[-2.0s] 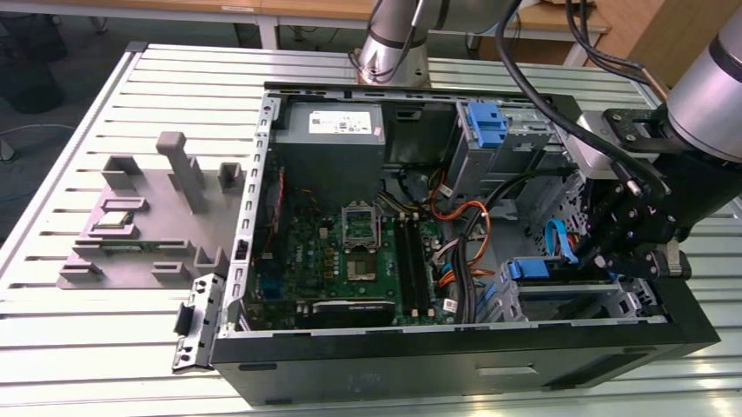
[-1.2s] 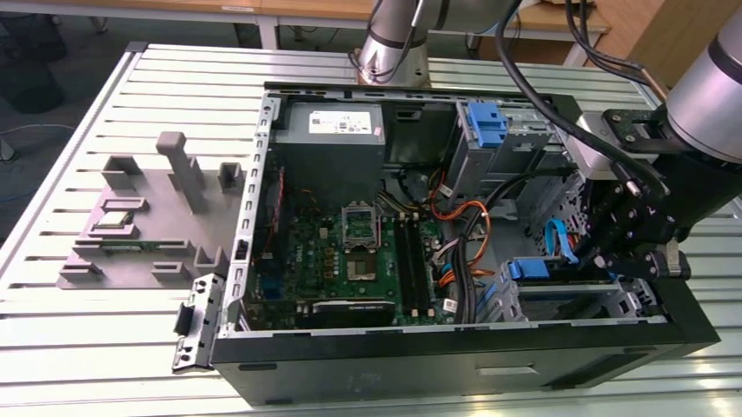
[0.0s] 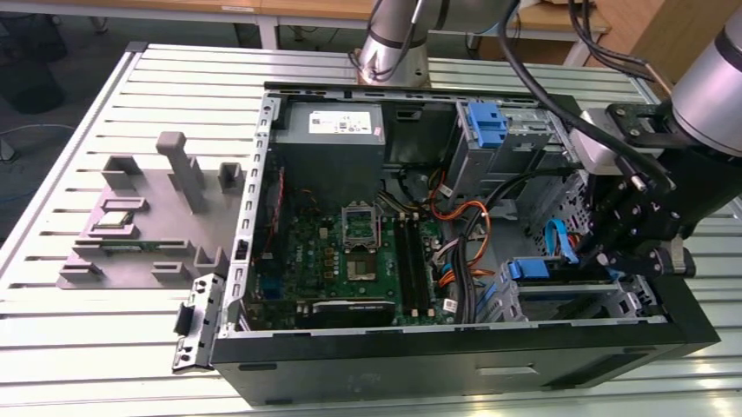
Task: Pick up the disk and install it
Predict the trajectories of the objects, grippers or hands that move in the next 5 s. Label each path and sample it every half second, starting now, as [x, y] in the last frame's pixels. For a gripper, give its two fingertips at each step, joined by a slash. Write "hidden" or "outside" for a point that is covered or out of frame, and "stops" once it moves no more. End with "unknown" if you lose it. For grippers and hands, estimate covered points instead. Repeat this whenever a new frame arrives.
black robot gripper: [575, 255]/[582, 268] [578, 251]/[585, 263] [582, 246]/[589, 259] [586, 240]/[593, 254] [589, 237]/[596, 251] [590, 236]/[596, 250] stops

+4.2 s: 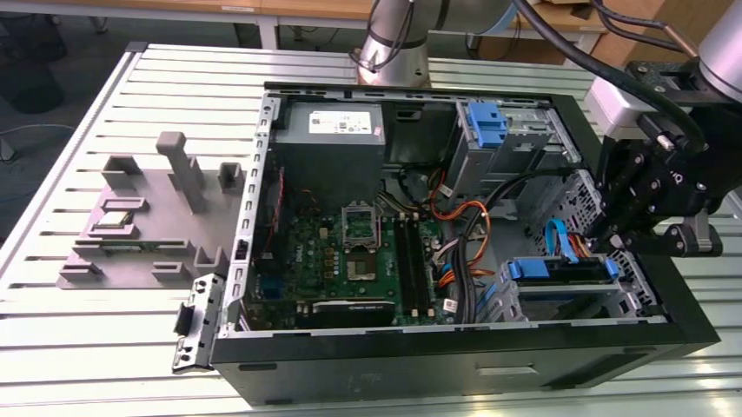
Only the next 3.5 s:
black robot gripper: [586, 235]/[592, 249] [587, 233]/[594, 247] [588, 230]/[596, 245] [590, 228]/[598, 243] [577, 221]/[584, 235] [560, 212]/[565, 227] [543, 204]/[547, 219] [526, 196]/[529, 210]

